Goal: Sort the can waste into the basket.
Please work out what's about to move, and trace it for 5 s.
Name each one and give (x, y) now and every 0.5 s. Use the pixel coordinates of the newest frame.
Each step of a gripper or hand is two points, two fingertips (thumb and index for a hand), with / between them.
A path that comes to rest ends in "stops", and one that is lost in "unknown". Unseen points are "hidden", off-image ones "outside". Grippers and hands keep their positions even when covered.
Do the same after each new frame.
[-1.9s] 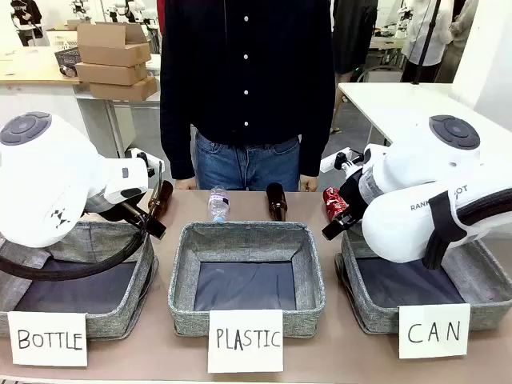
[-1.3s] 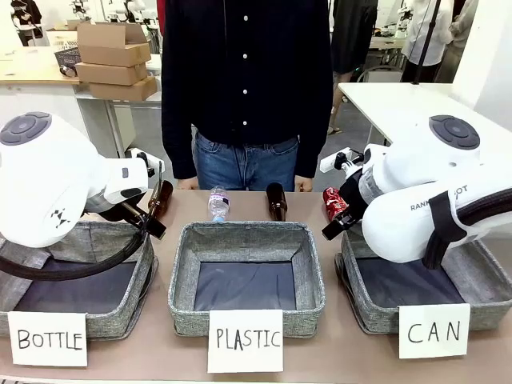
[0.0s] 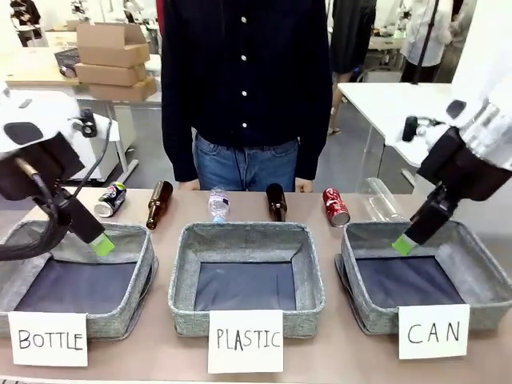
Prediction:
brown glass bottle: (159, 202) (159, 202) (159, 202) (159, 202) hidden hidden hidden hidden (76, 283) stops
hand on the left: (197, 193)/(190, 200) (196, 192)/(189, 199) (191, 190)/(180, 195) (168, 184)/(142, 186) outside outside outside outside (98, 240)/(70, 257) (167, 197)/(156, 205) (172, 190)/(166, 196)
hand on the right: (298, 192)/(302, 198) (297, 191)/(302, 198) (297, 191)/(301, 197) (296, 190)/(301, 197) (296, 190)/(300, 196) (295, 189)/(300, 195) (295, 188)/(299, 194) (294, 187)/(298, 193) (294, 186)/(298, 192) (283, 186)/(288, 192) (274, 188)/(281, 193)
robot's left gripper: (105, 249)/(81, 226) (122, 245)/(110, 226) (51, 193)/(91, 195) outside/(51, 160) outside/(57, 162) stops
robot's right gripper: (416, 224)/(398, 247) (403, 221)/(386, 230) (428, 181)/(453, 147) (425, 154)/(442, 110) (419, 152)/(432, 109) (368, 154)/(342, 138) (383, 175)/(352, 165) (364, 188)/(334, 188) (344, 199)/(315, 202) (345, 204)/(319, 207) (335, 209)/(330, 209)

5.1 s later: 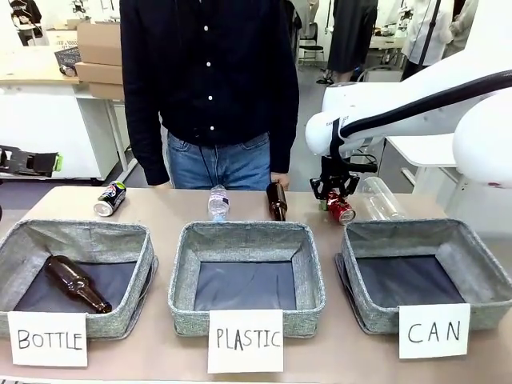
brown glass bottle: (76, 283) (76, 283) (76, 283) (76, 283) (76, 283) (76, 283) (76, 283) (76, 283) (76, 283) (62, 287) (56, 289)
brown glass bottle: (277, 202) (277, 202) (275, 198) (265, 152) (238, 0) hidden hidden (158, 10) (102, 261) (100, 285) (94, 286)
red soda can: (338, 206) (339, 195) (373, 197) (438, 216) (434, 235) (411, 256) (417, 262) stops
hand on the left: (170, 190)/(164, 197) (181, 191)/(175, 197) (190, 191)/(183, 197) (194, 191)/(187, 197) (199, 184)/(193, 191) (216, 157)/(214, 169) outside (155, 13)/(147, 2) (118, 258)/(83, 274) (126, 256)/(92, 275) (147, 231)/(123, 245)
hand on the right: (273, 188)/(279, 193) (269, 179)/(276, 185) (263, 178)/(276, 186) (254, 151)/(275, 157) (242, 2)/(250, 0) outside outside (296, 189)/(300, 194) (290, 186)/(291, 191) (287, 184)/(288, 190) (282, 186)/(284, 191)
robot's left gripper: outside/(57, 162) outside/(57, 162) outside/(57, 162) outside/(57, 162) outside/(57, 162) outside/(57, 162) outside/(57, 162) outside/(57, 162) outside/(57, 162) outside/(57, 162) (14, 147)/(70, 165)
robot's right gripper: (335, 208)/(330, 209) (339, 206)/(326, 207) (355, 178)/(341, 177) (428, 224)/(418, 225) (430, 228)/(412, 230) (429, 226)/(410, 228) (415, 214)/(398, 209) (414, 163)/(435, 136) (414, 166)/(434, 140) stops

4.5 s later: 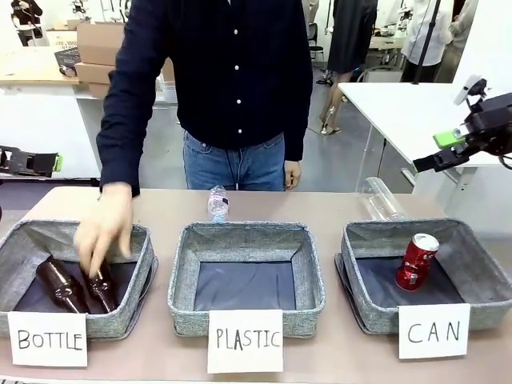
brown glass bottle: (62, 287) (56, 289) (50, 292) stops
brown glass bottle: (100, 285) (94, 286) (88, 287) stops
black Pepsi can: hidden hidden hidden (110, 199) (110, 199) (110, 199) (110, 199) (112, 199) (114, 199) (101, 191) (78, 179)
plastic water bottle with blue cap: (218, 204) (218, 204) (218, 204) (218, 204) (218, 204) (223, 199) hidden hidden (262, 170) (240, 286) (237, 285)
hand on the left: (126, 256)/(92, 275) (147, 231)/(123, 245) (168, 206)/(155, 216) (186, 191)/(178, 197) (211, 175)/(206, 182) (229, 181)/(217, 190) outside outside (261, 170)/(246, 200) (243, 255)/(231, 262) (238, 161)/(235, 171)
hand on the right: (287, 184)/(288, 190) (282, 186)/(284, 191) (276, 188)/(281, 193) (277, 188)/(282, 194) (285, 190)/(290, 196) (289, 191)/(294, 197) (290, 191)/(294, 197) (291, 190)/(296, 195) (294, 188)/(300, 193) (293, 188)/(296, 192) (287, 190)/(293, 195)
robot's left gripper: outside/(57, 162) (14, 147)/(70, 165) (102, 169)/(94, 175) (97, 178)/(76, 180) (109, 176)/(85, 181) (118, 179)/(90, 180) (127, 194)/(100, 193) (122, 199)/(115, 198) (122, 198)/(118, 198) (117, 185)/(105, 185) (95, 173)/(89, 174)

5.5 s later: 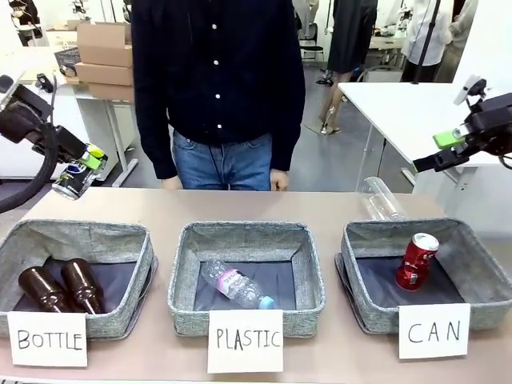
black Pepsi can: (80, 171) (154, 142) (354, 182) (375, 210) (396, 238) (413, 263) (413, 274) (413, 284) (413, 293) stops
plastic water bottle with blue cap: (237, 285) (239, 285) (237, 285) (237, 285) (237, 285) (237, 285) (237, 285) (237, 285) (237, 285) (237, 285) (224, 286)
clear plastic container: (382, 202) (386, 202) (382, 202) (360, 152) (337, 102) (313, 58) (289, 39) (264, 19) (244, 4) (251, 192) (250, 274)
hand on the left: (181, 190)/(174, 196) (181, 190)/(174, 196) outside outside outside outside outside outside (196, 191)/(190, 198) stops
hand on the right: (273, 189)/(278, 194) (271, 189)/(277, 194) (280, 190)/(286, 194) (282, 153)/(294, 156) (285, 117)/(302, 117) (284, 83)/(305, 80) (272, 55)/(284, 51) (259, 28)/(264, 23) (250, 6)/(247, 0) (261, 178)/(285, 220) (254, 243)/(284, 272)
robot's left gripper: (96, 168)/(90, 169) (176, 139)/(171, 138) (359, 168)/(348, 163) (430, 231)/(417, 219) (434, 247)/(424, 233) (436, 255)/(417, 226) (430, 243)/(407, 215) (313, 217)/(285, 213) (156, 117)/(143, 147) (99, 103)/(94, 143) (115, 100)/(108, 139)
robot's right gripper: (416, 167)/(435, 142) (476, 146)/(494, 126) outside outside outside outside outside outside (414, 188)/(429, 163) (400, 178)/(410, 138) (399, 184)/(410, 148)

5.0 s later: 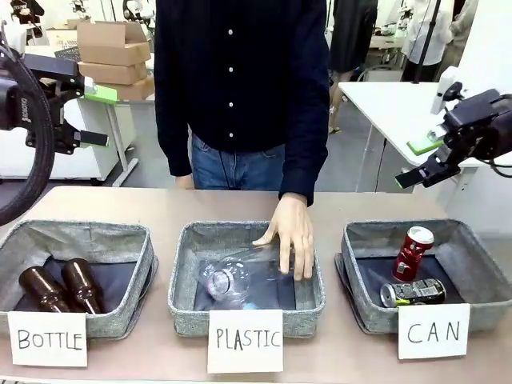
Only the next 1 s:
plastic water bottle with blue cap: (224, 286) (205, 287) (202, 287)
hand on the left: (192, 190)/(186, 197) (182, 192)/(175, 198) (168, 192)/(161, 198)
hand on the right: (254, 243)/(284, 272) (278, 197)/(287, 204) (276, 189)/(281, 193)

